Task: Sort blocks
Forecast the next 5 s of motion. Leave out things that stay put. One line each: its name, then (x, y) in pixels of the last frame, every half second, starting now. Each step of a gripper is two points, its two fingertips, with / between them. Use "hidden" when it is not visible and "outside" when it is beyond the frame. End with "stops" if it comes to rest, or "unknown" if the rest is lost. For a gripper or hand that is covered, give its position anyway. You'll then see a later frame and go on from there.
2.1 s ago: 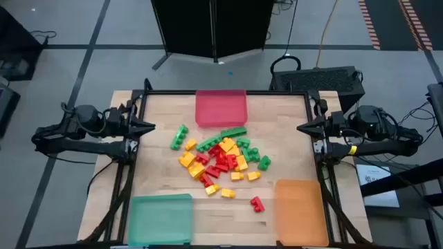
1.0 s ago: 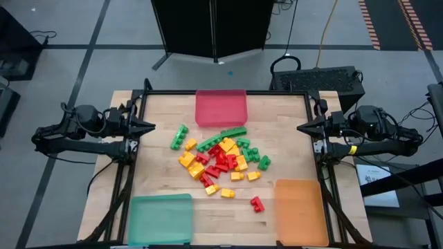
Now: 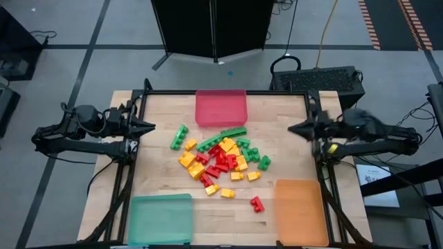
robot's left gripper: (156, 126)/(155, 128) (156, 120)/(156, 122) (167, 122)/(167, 124) (182, 125)/(182, 127) (150, 126)/(150, 128) (145, 131)/(145, 131) (167, 140)/(167, 140) (172, 140)/(172, 140) (173, 143)/(173, 143) stops
robot's right gripper: (285, 131)/(285, 130) (266, 145)/(266, 145) (262, 145)/(262, 145) (265, 133)/(265, 133) (269, 131)/(269, 131) (275, 133)/(275, 133) (278, 137)/(278, 137) (287, 132)/(286, 131) (268, 173)/(267, 170) (264, 167)/(260, 157) (267, 168)/(263, 159)

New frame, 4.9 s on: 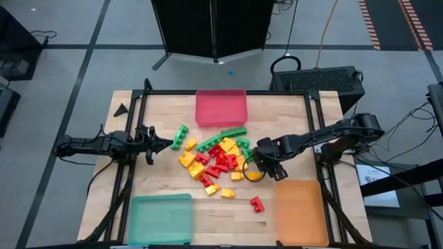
small green block: hidden hidden hidden hidden hidden (211, 159) (183, 187) (180, 201) (177, 216) (175, 223) (175, 223)
robot's left gripper: (173, 143)/(173, 143) (173, 143)/(173, 143) (173, 143)/(173, 144) (173, 144)/(173, 144) (173, 144)/(173, 144) (173, 144)/(173, 144) (174, 145)/(174, 145) (174, 144)/(174, 144) (174, 144)/(174, 144) (171, 135)/(171, 136) (156, 128)/(156, 128)
robot's right gripper: (267, 168)/(263, 159) (264, 165)/(261, 156) (265, 164)/(261, 155) (266, 165)/(264, 158) (254, 163)/(254, 157) (210, 162)/(210, 154) (182, 195)/(179, 187) (172, 219)/(168, 212) (177, 220)/(172, 204) (189, 163)/(187, 147) (211, 135)/(210, 121)

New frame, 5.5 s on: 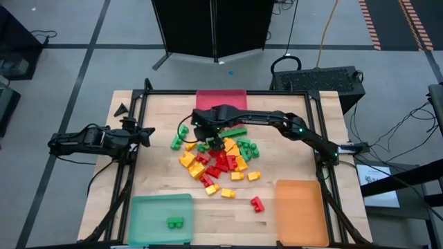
small green block: (175, 223) (175, 223) (175, 223) (175, 223) (175, 223) (175, 223) (176, 223) (174, 232) stops
long green block: (209, 143) (209, 144) (208, 141) (195, 149) (170, 181) (169, 210) (170, 216) stops
robot's right gripper: (209, 142)/(205, 131) (210, 148)/(206, 138) (211, 145)/(210, 139) (196, 141)/(195, 135) (171, 187)/(168, 179) (171, 216)/(167, 210) (173, 222)/(166, 209) (203, 197)/(199, 183) (220, 197)/(219, 183) (223, 198)/(224, 185) (228, 190)/(229, 184)

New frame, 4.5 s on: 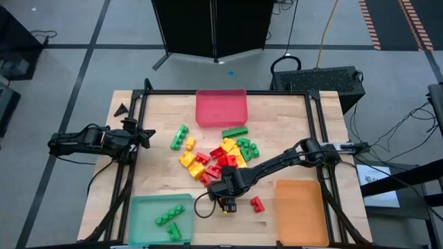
small yellow block: hidden hidden hidden (288, 192) (292, 201) hidden (300, 207) (300, 207) (300, 207) (300, 207) hidden
robot's right gripper: (223, 198)/(224, 185) (228, 190)/(229, 184) (270, 178)/(272, 172) (291, 197)/(294, 192) (291, 208)/(296, 198) (265, 181)/(268, 169) (252, 180)/(251, 167) (252, 184)/(250, 172) (253, 178)/(253, 173) (280, 184)/(282, 179) (291, 201)/(293, 196)

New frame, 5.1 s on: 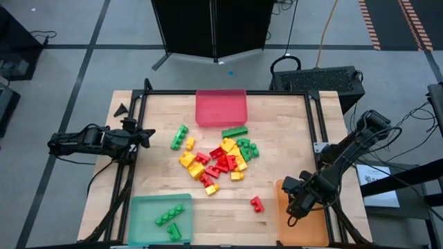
small red block: (257, 204) (257, 204) (257, 204) hidden hidden hidden hidden (213, 135) (216, 111) (212, 115) (204, 117)
robot's right gripper: (291, 203)/(294, 196) (270, 203)/(275, 192) (255, 209)/(255, 197) (259, 212)/(260, 197) (253, 206)/(259, 193) (255, 206)/(260, 196) (249, 200)/(251, 194) (215, 140)/(218, 135) (221, 97)/(225, 93) (217, 107)/(226, 99) (244, 119)/(251, 110)

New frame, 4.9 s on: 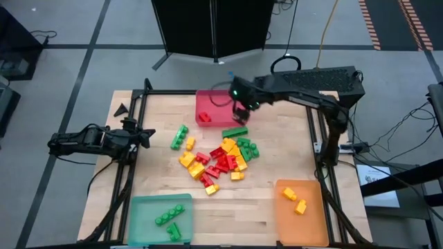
small green block: (253, 150) (253, 150) (253, 150) (256, 154) (258, 157) (237, 172) (210, 189) (183, 207) (178, 216) stops
robot's right gripper: (240, 112)/(247, 102) (253, 142)/(261, 135) (250, 149)/(259, 144) (249, 156)/(257, 150) (253, 155)/(257, 153) (237, 147)/(240, 144) (187, 173)/(188, 168) (169, 208)/(169, 203) (176, 220)/(174, 206) (180, 175)/(179, 162) (196, 176)/(192, 163)

